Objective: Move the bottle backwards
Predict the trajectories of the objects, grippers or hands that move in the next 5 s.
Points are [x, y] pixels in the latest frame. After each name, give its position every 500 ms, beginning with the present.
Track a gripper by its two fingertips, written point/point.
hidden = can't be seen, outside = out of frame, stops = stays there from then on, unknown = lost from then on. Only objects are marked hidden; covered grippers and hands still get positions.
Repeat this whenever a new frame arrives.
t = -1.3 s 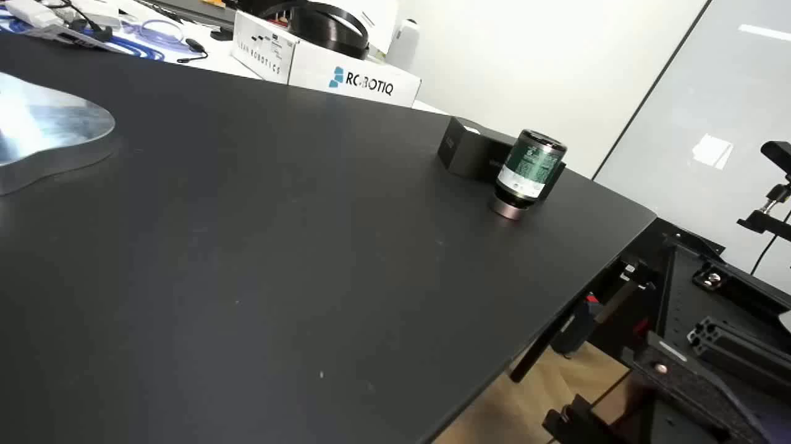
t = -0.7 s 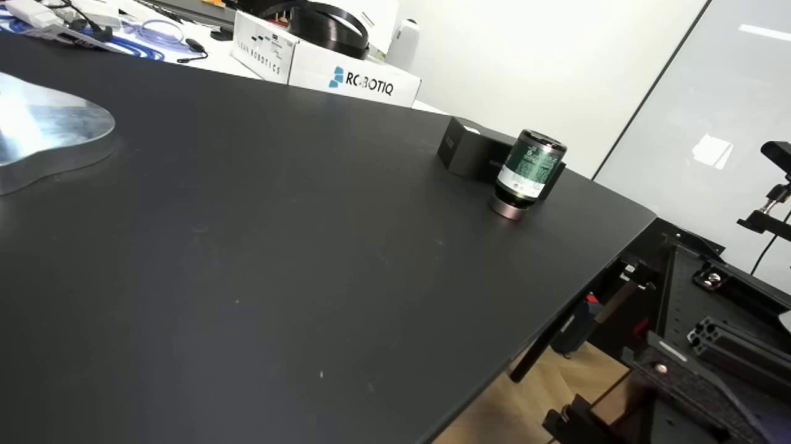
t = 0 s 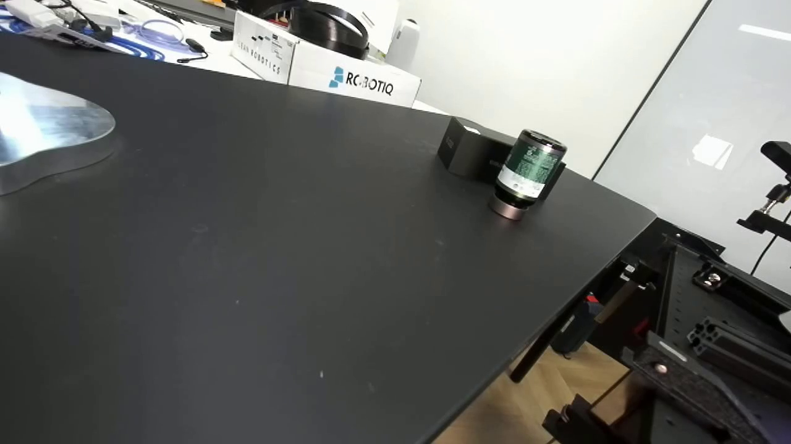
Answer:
green bottle with copper cap: [528, 173] [528, 173] [528, 173] [528, 173] [529, 173] [529, 173] [529, 173] [529, 173] [530, 172] [528, 166] [522, 138]
gripper: outside [587, 57]/[576, 43] [570, 104]/[549, 94] [576, 134]/[543, 129] [577, 150]/[541, 147] [576, 160]/[539, 157] [568, 155]/[531, 148] [568, 153]/[532, 146] [569, 156]/[534, 150] [556, 156]/[531, 153] [549, 125]/[525, 119]

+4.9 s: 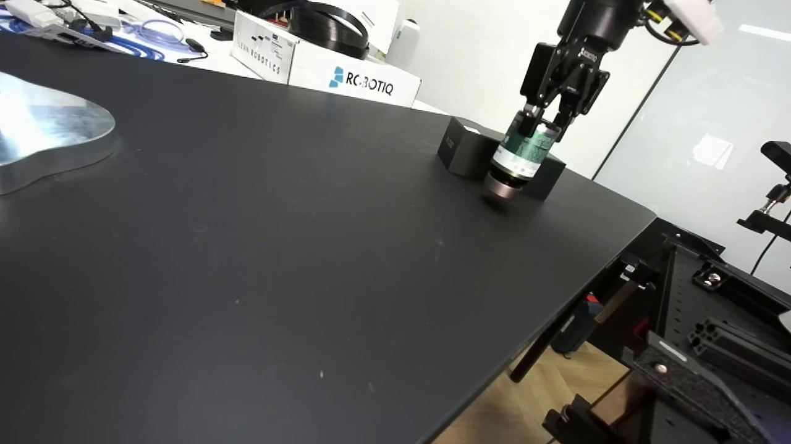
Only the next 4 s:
green bottle with copper cap: [522, 153] [533, 97] [524, 58] [490, 39] [456, 54] [433, 85] [424, 96] [419, 103] [418, 105]
gripper: [549, 140]/[525, 135] [565, 80]/[543, 71] [559, 40]/[537, 29] [515, 24]/[491, 15] [479, 41]/[455, 33] [451, 79]/[427, 73] [442, 89]/[418, 83] [443, 84]/[415, 76] outside

